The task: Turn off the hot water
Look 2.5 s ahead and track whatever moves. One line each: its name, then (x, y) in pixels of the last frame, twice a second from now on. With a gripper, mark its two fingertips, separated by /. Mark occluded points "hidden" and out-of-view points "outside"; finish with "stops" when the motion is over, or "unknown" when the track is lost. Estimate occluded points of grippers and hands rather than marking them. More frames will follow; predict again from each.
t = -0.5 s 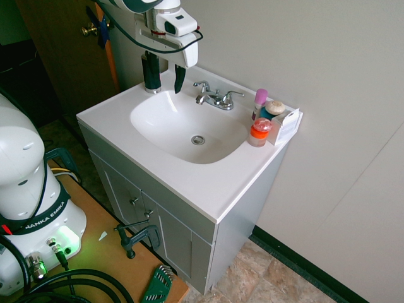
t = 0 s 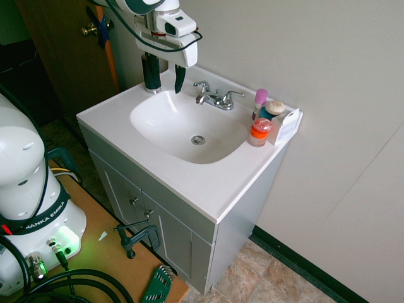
gripper: (178, 90)/(159, 80) (184, 81)/(166, 73) (196, 85)/(180, 78) (192, 79)/(176, 73) (190, 76)/(174, 71) (187, 93)/(170, 84)

